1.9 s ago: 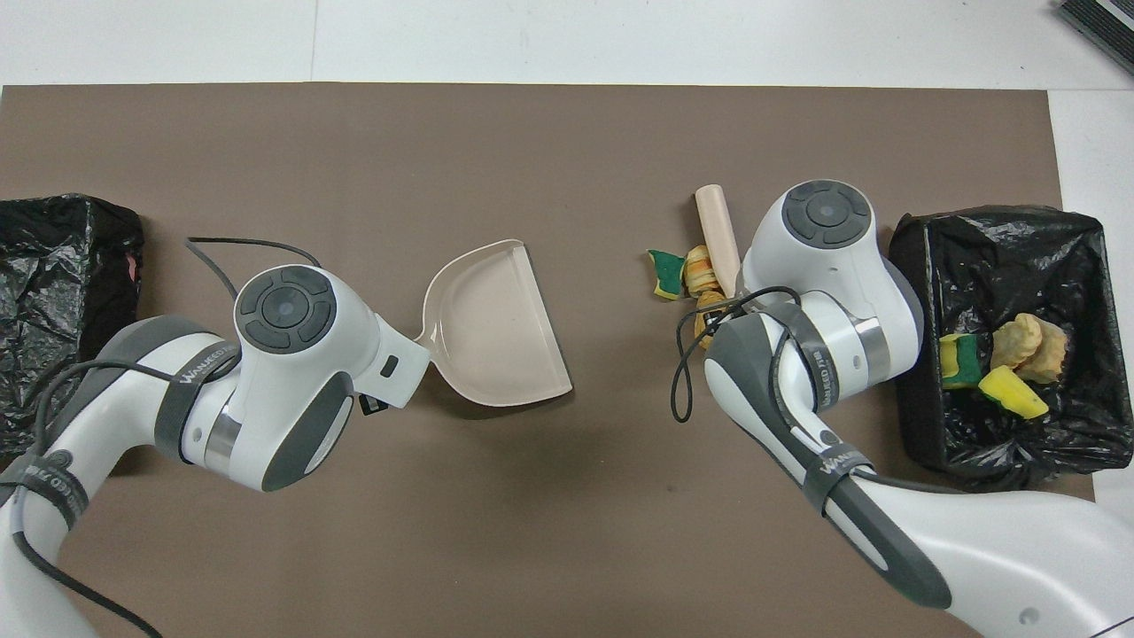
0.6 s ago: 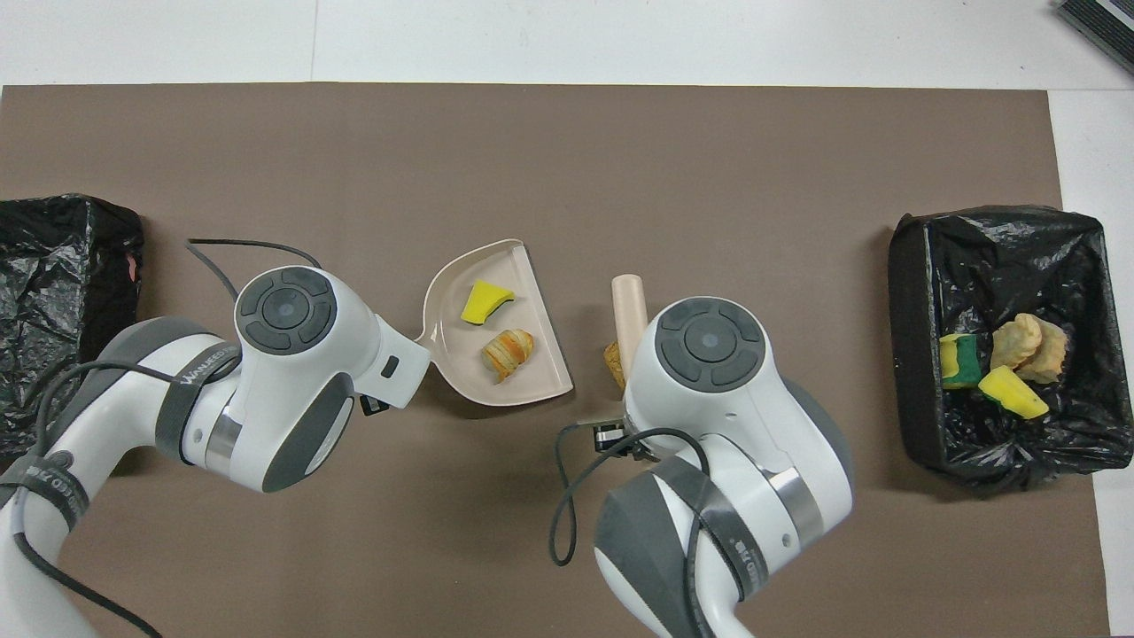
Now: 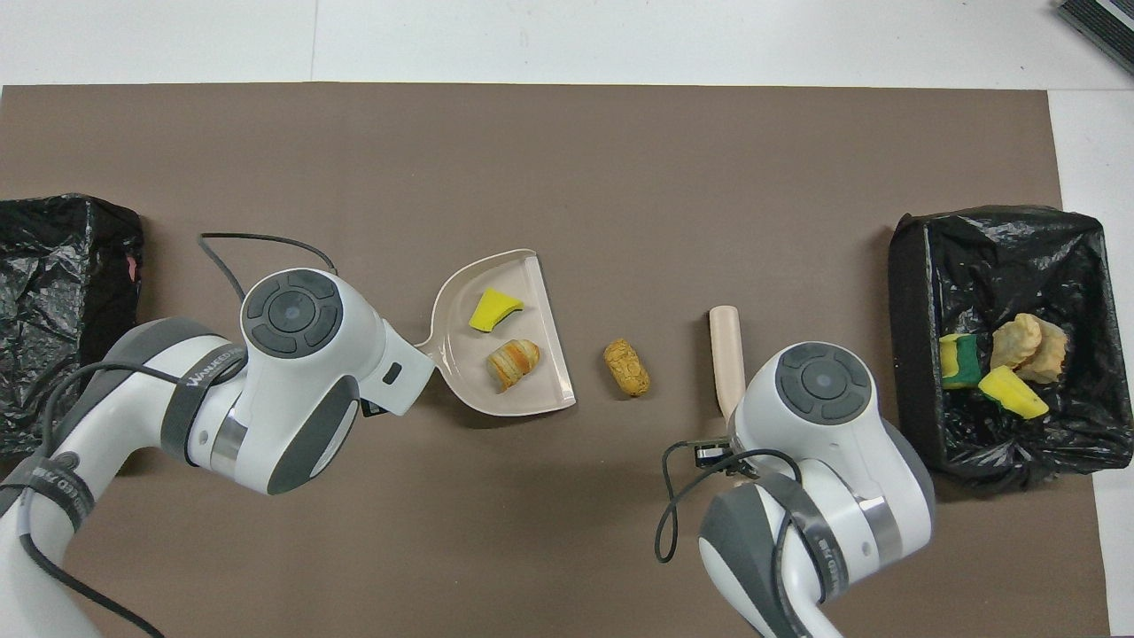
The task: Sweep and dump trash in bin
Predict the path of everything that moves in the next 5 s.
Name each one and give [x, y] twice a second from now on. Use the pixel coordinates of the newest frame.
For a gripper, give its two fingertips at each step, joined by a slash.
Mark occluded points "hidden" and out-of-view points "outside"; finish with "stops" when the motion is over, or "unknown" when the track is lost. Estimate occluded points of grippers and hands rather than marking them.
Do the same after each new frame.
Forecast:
beige dustpan: [485, 339] [487, 340] [487, 340] [491, 330] [484, 318] [479, 317] [473, 328] stops
beige hand brush: [734, 406] [627, 422] [593, 418] [614, 389] [679, 386] [706, 380] [798, 344] [755, 365] [649, 385] [586, 406] [554, 419]
small striped croissant: [512, 363] [516, 365] [510, 365] [515, 351] [517, 336] [513, 334] [501, 349] [501, 349] [501, 349] [495, 351] [482, 351]
golden-brown oval nugget: [626, 367] [589, 370] [545, 376] [546, 360] [606, 326] [662, 316] [717, 312] [700, 314] [605, 341] [543, 363] [510, 370]
robot's right gripper: [750, 466]/[731, 467] [644, 483]/[626, 484] [573, 476]/[555, 478] [627, 460]/[607, 462] [696, 462]/[677, 463] [730, 447]/[711, 449] [838, 399]/[818, 401] [782, 419]/[764, 423] [668, 436]/[651, 440] [594, 474]/[576, 478] [554, 493]/[536, 497]

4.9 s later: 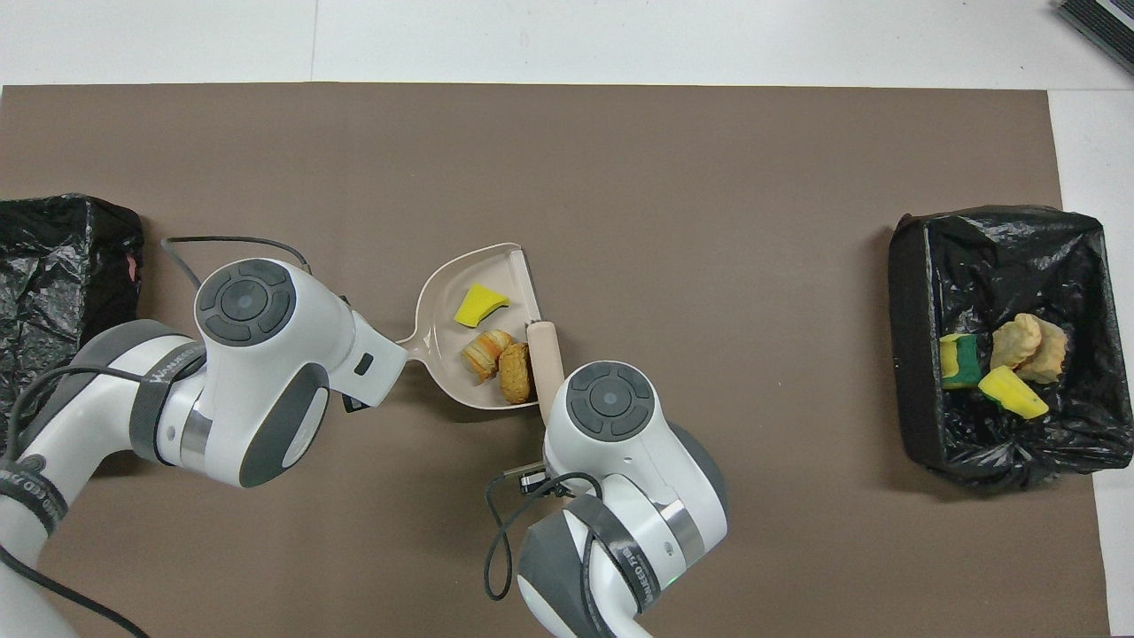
beige dustpan: [466, 333] [470, 324] [468, 314] [459, 305] [444, 295] [405, 264] [344, 212] [241, 209] [22, 224] [4, 275] [4, 367]
beige hand brush: [558, 420] [532, 415] [528, 408] [532, 407] [539, 418] [539, 456] [503, 530] [505, 544] stops
yellow-green sponge piece: [480, 305] [480, 293] [475, 284] [469, 273] [453, 264] [408, 235] [340, 188] [231, 183] [2, 184] hidden hidden
small striped croissant: [485, 353] [466, 342] [464, 332] [461, 322] [446, 313] [407, 285] [348, 239] [241, 239] [11, 246] hidden hidden
golden-brown oval nugget: [514, 372] [489, 358] [487, 346] [498, 339] [484, 326] [448, 290] [391, 238] [284, 231] [55, 229] hidden hidden
robot's left gripper: [371, 375]/[365, 355] [376, 374]/[368, 353] [373, 367]/[365, 347] [366, 360]/[357, 340] [352, 354]/[341, 336] [293, 313]/[279, 296] [184, 313]/[168, 296] [48, 344]/[29, 329] outside outside outside
robot's right gripper: [556, 493]/[538, 497] [553, 486]/[534, 489] [549, 479]/[530, 482] [555, 482]/[535, 486] [563, 500]/[542, 502] [535, 581]/[514, 581] [519, 628]/[499, 629] [524, 629]/[505, 630] [528, 618]/[501, 619] [542, 571]/[470, 567] [646, 466]/[568, 451]

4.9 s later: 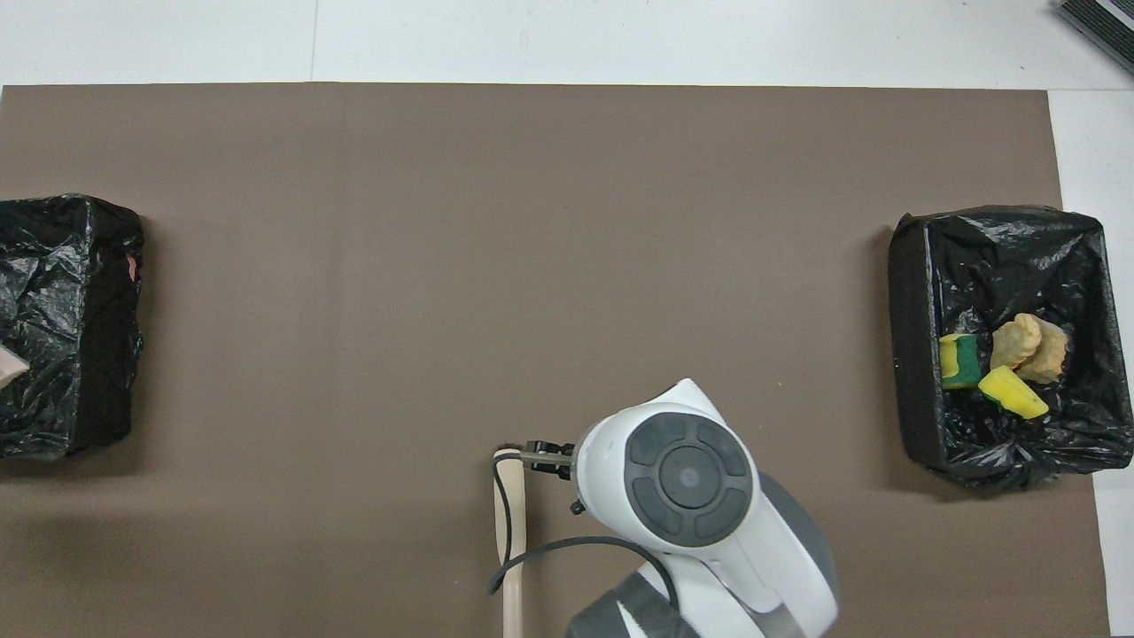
beige dustpan: [4, 367] hidden hidden hidden hidden [92, 204] [208, 212] [362, 241] [515, 282] [537, 291] [528, 310]
robot's left gripper: outside outside outside outside outside outside [137, 330]/[105, 315] [367, 367]/[338, 363] [512, 381]/[488, 379] [534, 390]/[511, 389] [536, 396]/[513, 396]
robot's right gripper: [628, 476]/[551, 462] [834, 392]/[745, 366] [958, 344]/[857, 322] [1018, 316]/[914, 298] [1034, 314]/[930, 295] [1039, 314]/[935, 294] [1054, 312]/[950, 293] stops

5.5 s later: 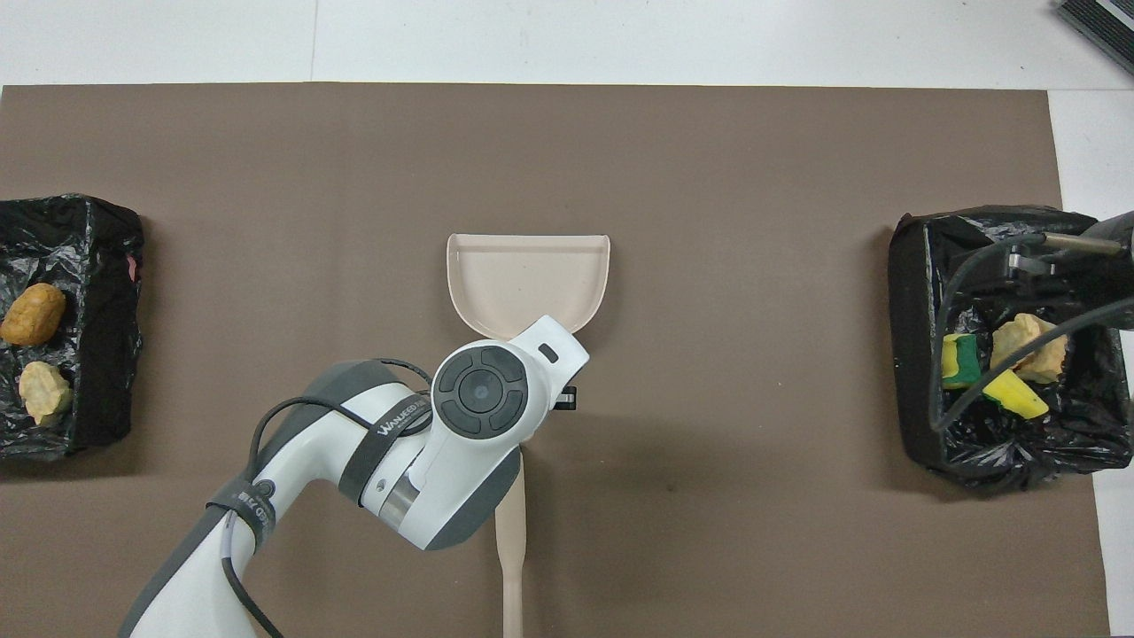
robot's left gripper: [551, 388]/[484, 389] [458, 319]/[384, 328] [297, 312]/[211, 316] [139, 297]/[35, 299] [128, 321]/[19, 321] [117, 339]/[9, 335] [112, 329]/[4, 325] [98, 326]/outside [105, 327]/outside stops

